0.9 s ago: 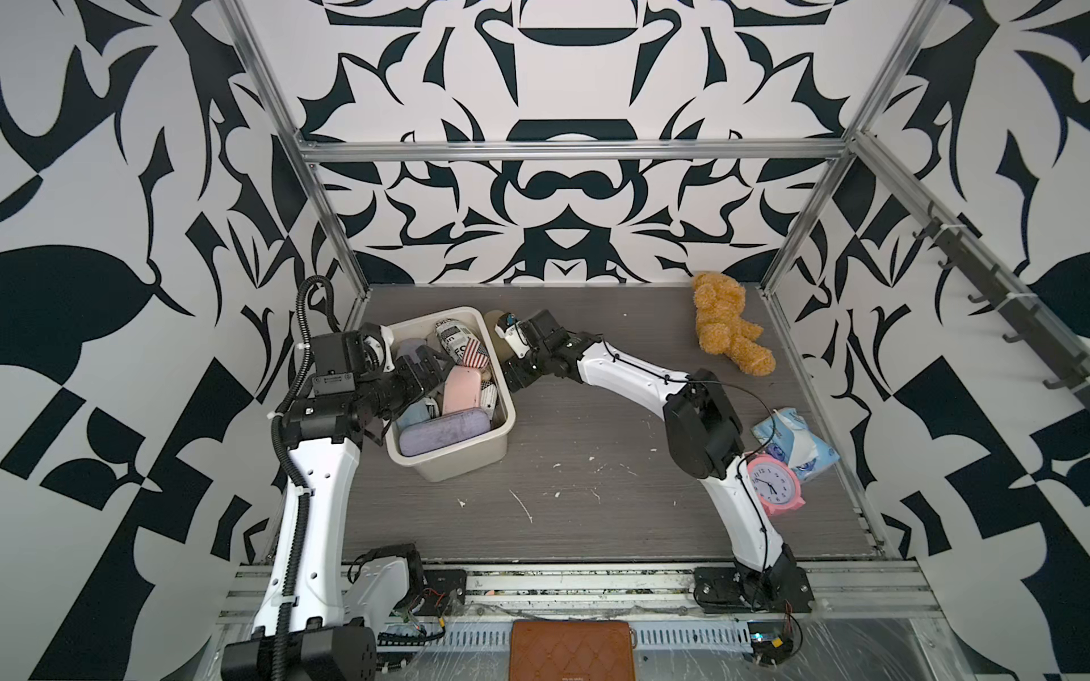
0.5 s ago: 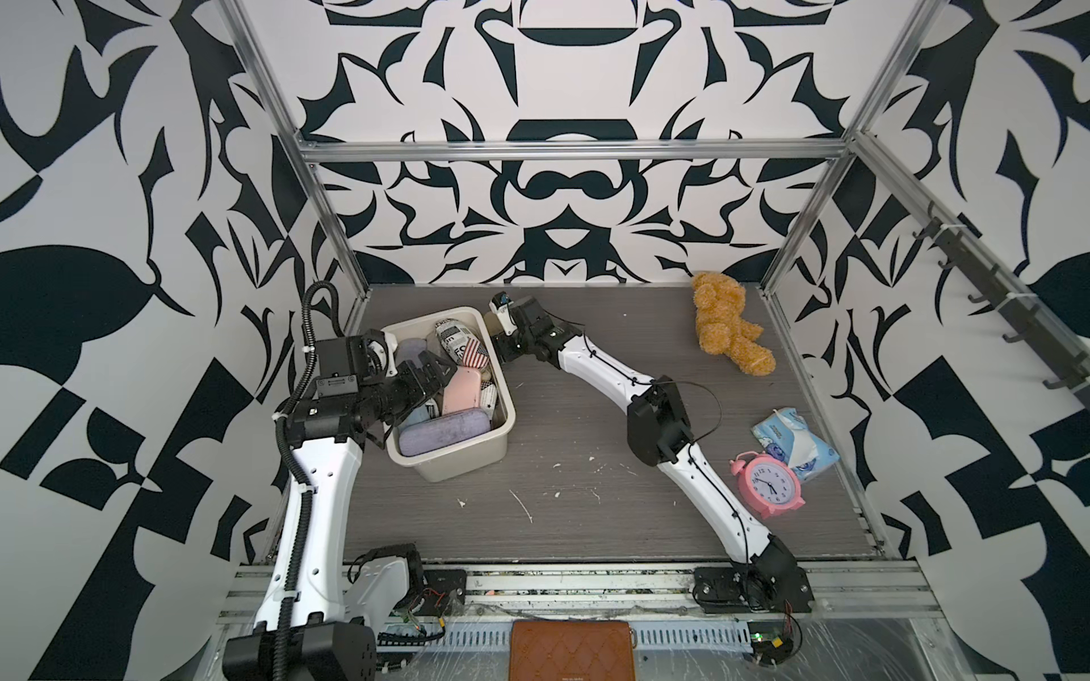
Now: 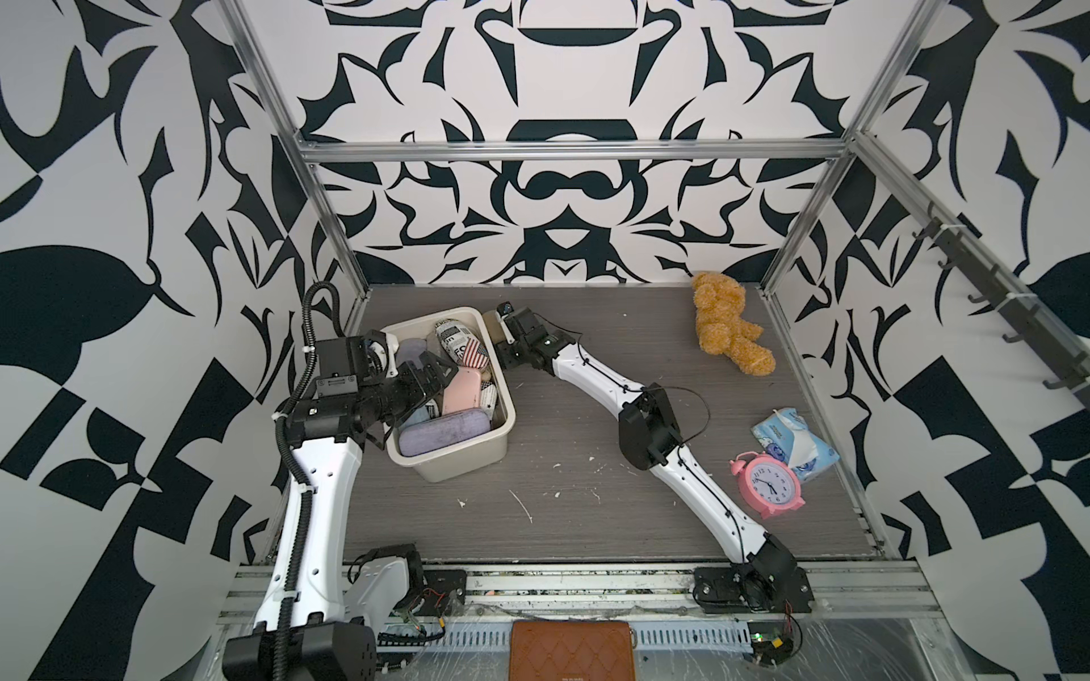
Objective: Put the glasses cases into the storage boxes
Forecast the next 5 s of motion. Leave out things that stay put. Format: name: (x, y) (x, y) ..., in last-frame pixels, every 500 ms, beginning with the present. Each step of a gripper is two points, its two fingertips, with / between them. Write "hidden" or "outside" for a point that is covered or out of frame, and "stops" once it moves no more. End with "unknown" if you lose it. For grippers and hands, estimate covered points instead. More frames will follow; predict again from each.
tan glasses case: (499, 332) (531, 358) (562, 397) (474, 360) (415, 338) (412, 348) (410, 357) (413, 365) (464, 368) (555, 359) (555, 359)
cream storage box: (446, 393) (446, 393) (446, 393) (446, 393) (446, 393) (446, 393) (446, 393) (451, 396) (498, 400) (581, 397) (581, 397)
purple glasses case: (445, 431) (445, 431) (445, 431) (445, 431) (445, 431) (445, 431) (445, 431) (458, 432) (505, 438) (576, 438) (576, 438)
pink glasses case: (462, 390) (462, 390) (462, 390) (462, 390) (462, 390) (462, 390) (462, 390) (469, 391) (517, 396) (598, 400) (598, 400)
flag and newsprint glasses case: (462, 344) (462, 344) (462, 344) hidden hidden hidden hidden (462, 345) (512, 349) (605, 352) (605, 352)
light blue glasses case: (410, 409) (410, 409) (410, 409) (410, 409) (410, 409) (410, 409) (410, 409) (419, 413) (465, 417) (543, 405) (543, 405)
robot's left gripper: (424, 395)/(456, 368) (425, 395)/(457, 369) (427, 381)/(457, 356) (406, 376)/(441, 349) (349, 369)/(387, 334) (347, 377)/(386, 342) (360, 419)/(397, 383) (377, 422)/(396, 398) (392, 407)/(408, 386) (436, 383)/(453, 367) (429, 360)/(464, 342)
robot's right gripper: (490, 345)/(510, 336) (524, 371)/(545, 363) (564, 424)/(586, 413) (522, 381)/(547, 368) (402, 378)/(428, 361) (412, 369)/(447, 345) (487, 383)/(509, 370) (498, 383)/(499, 383) (558, 396)/(561, 396) (627, 414)/(641, 414) (642, 382)/(694, 379)

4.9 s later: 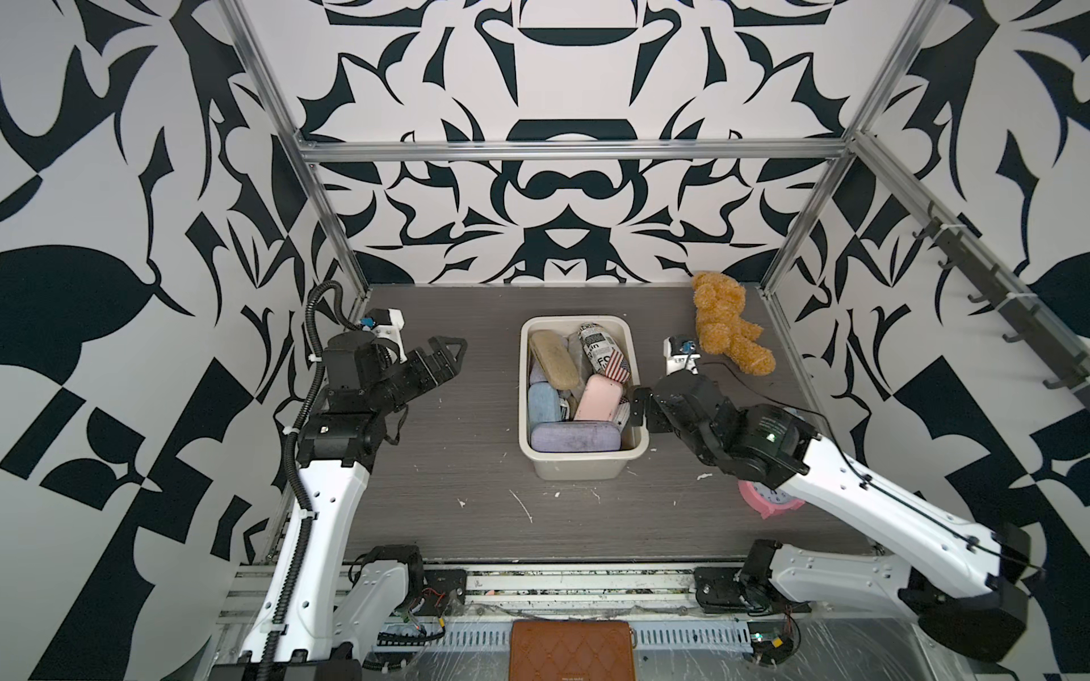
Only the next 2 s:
robot's left gripper: (432, 363)/(466, 344) (414, 414)/(454, 402) (407, 406)/(450, 403) (418, 385)/(458, 385) (419, 381)/(459, 381)
robot's right gripper: (628, 389)/(678, 387) (679, 381)/(730, 381) (675, 409)/(718, 402) (690, 393)/(732, 394) (687, 392)/(728, 391)

